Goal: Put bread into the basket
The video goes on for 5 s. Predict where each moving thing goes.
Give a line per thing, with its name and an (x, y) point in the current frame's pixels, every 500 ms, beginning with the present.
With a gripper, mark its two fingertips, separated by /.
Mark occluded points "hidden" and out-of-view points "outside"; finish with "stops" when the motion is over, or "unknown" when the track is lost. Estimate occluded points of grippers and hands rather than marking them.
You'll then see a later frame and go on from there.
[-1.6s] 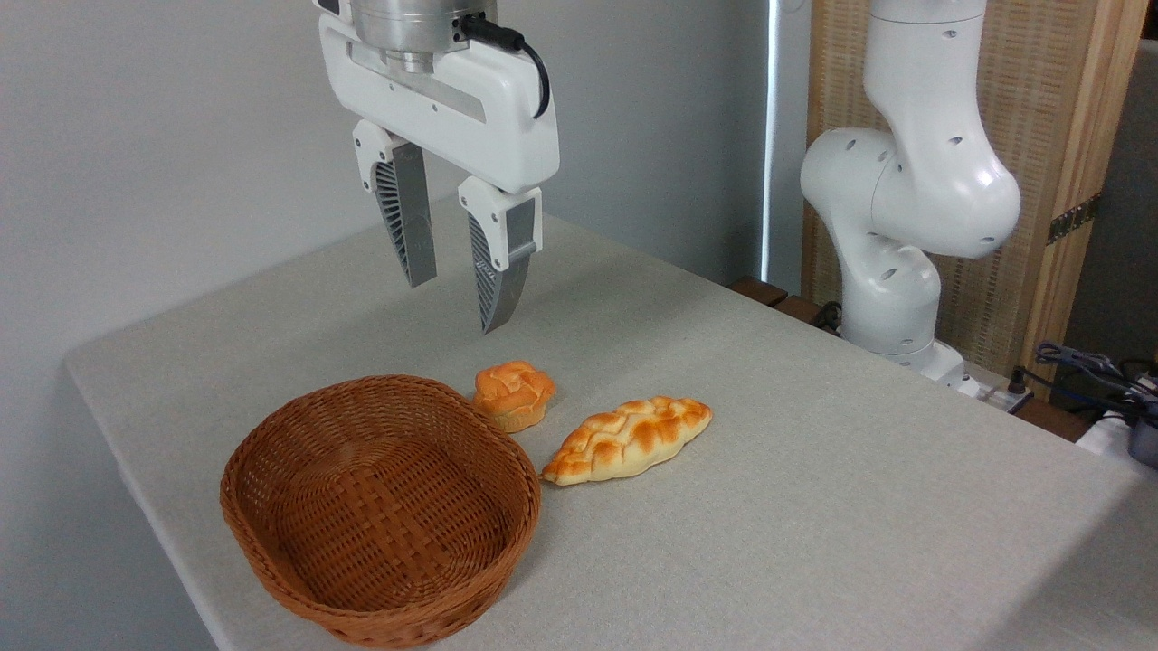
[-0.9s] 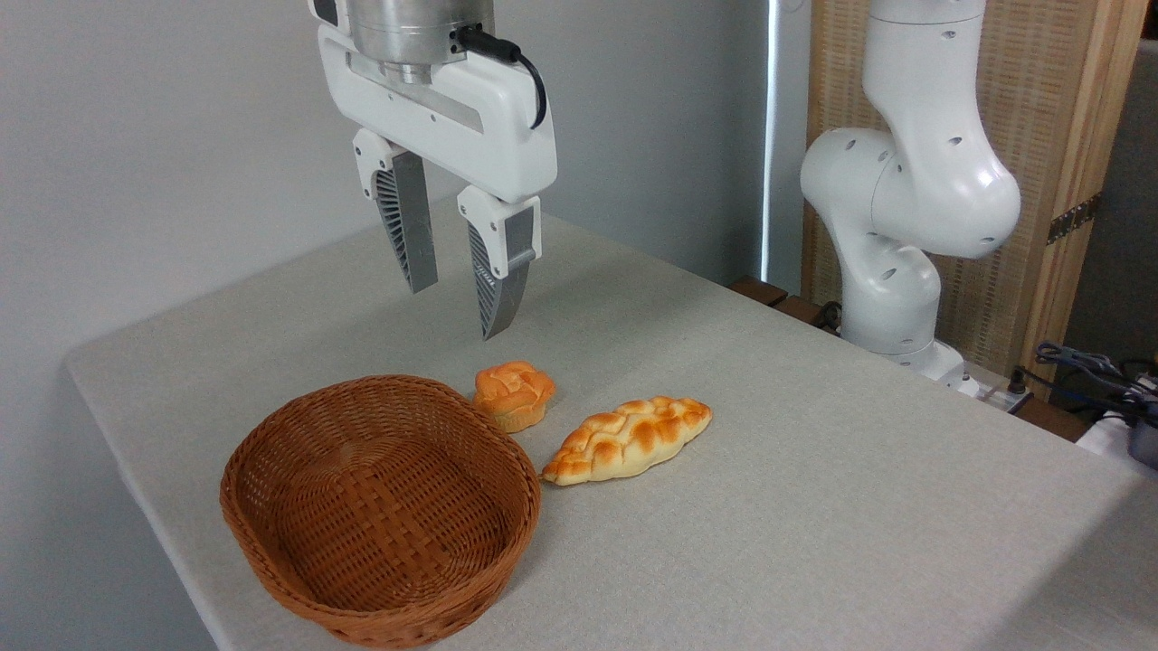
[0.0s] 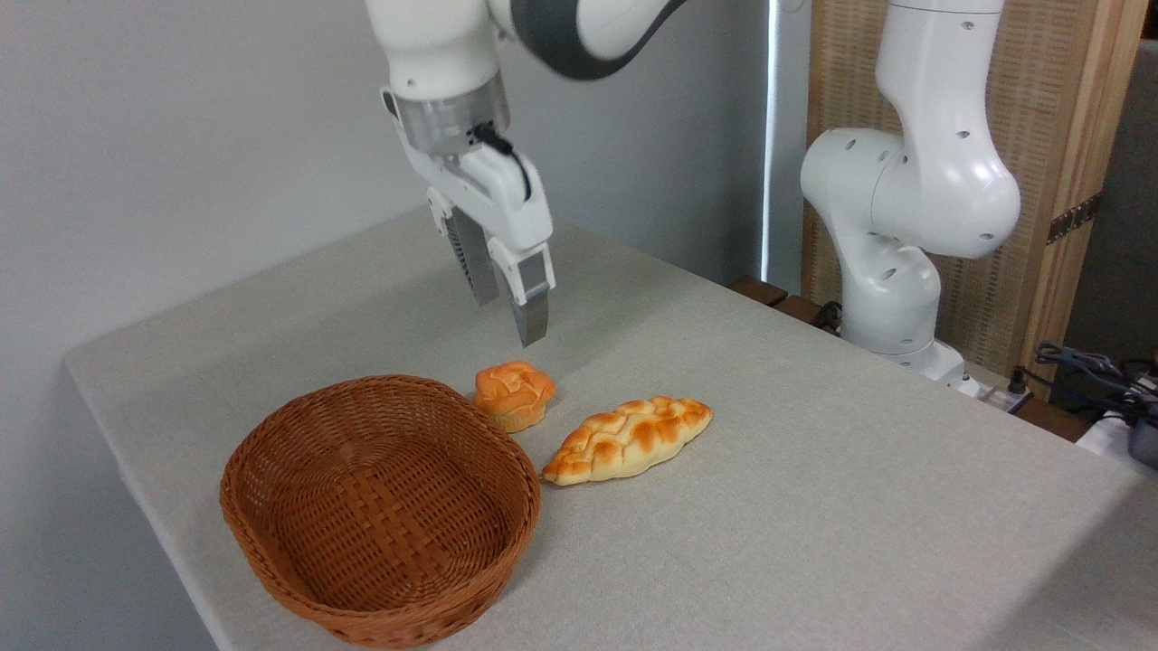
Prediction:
orange muffin-shaped bread: (514, 396) (516, 397) (518, 398) (522, 400) (526, 402) (528, 403) (526, 402) (525, 402) (532, 392) (532, 363) (461, 363)
white gripper with gray fingers: (487, 300)/(534, 342) (488, 334)/(526, 374) (489, 367)/(518, 407) (499, 371)/(524, 408) (509, 374)/(530, 408) (516, 378)/(535, 411) (519, 381)/(538, 418) (521, 385)/(540, 425) (532, 388)/(547, 418) (532, 358)/(547, 388) (459, 362)/(478, 389)

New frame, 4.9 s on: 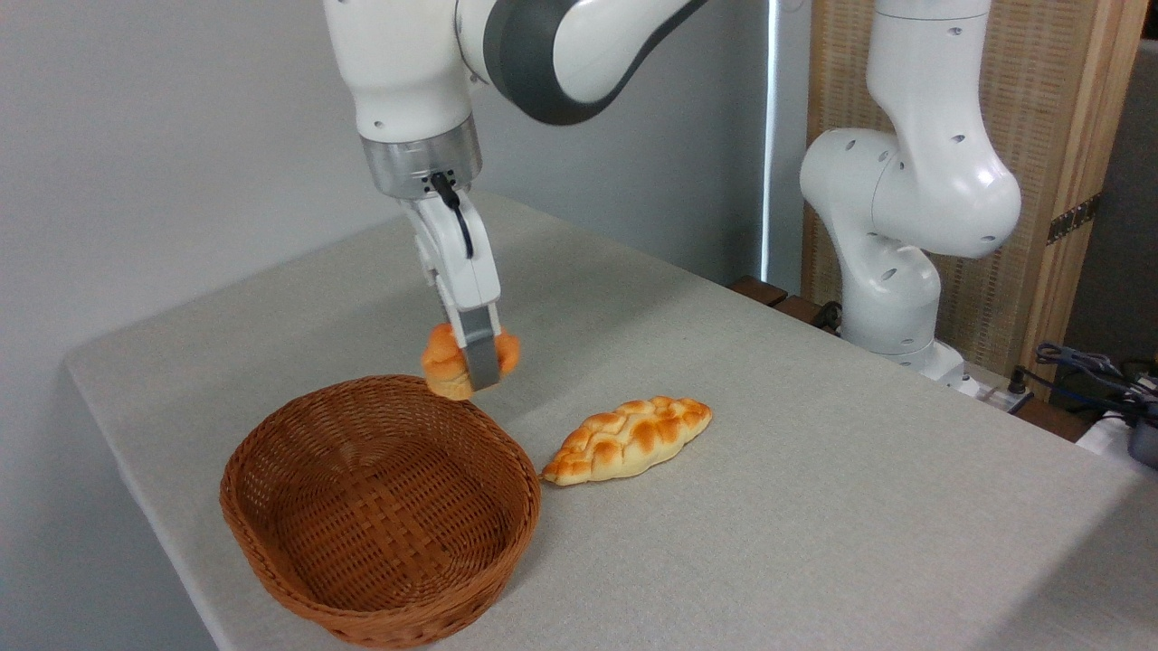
orange muffin-shaped bread: (469, 360) (432, 377) (395, 395) (367, 413) (373, 437) (380, 461) stops
white gripper with gray fingers: (467, 358)/(485, 385) (425, 376)/(451, 403) (384, 394)/(416, 420) (349, 407)/(389, 434) (341, 399)/(388, 436) (333, 391)/(387, 438) (380, 329)/(440, 373) (387, 306)/(443, 347) (402, 306)/(460, 344) (406, 301)/(464, 339) (408, 301)/(467, 338)

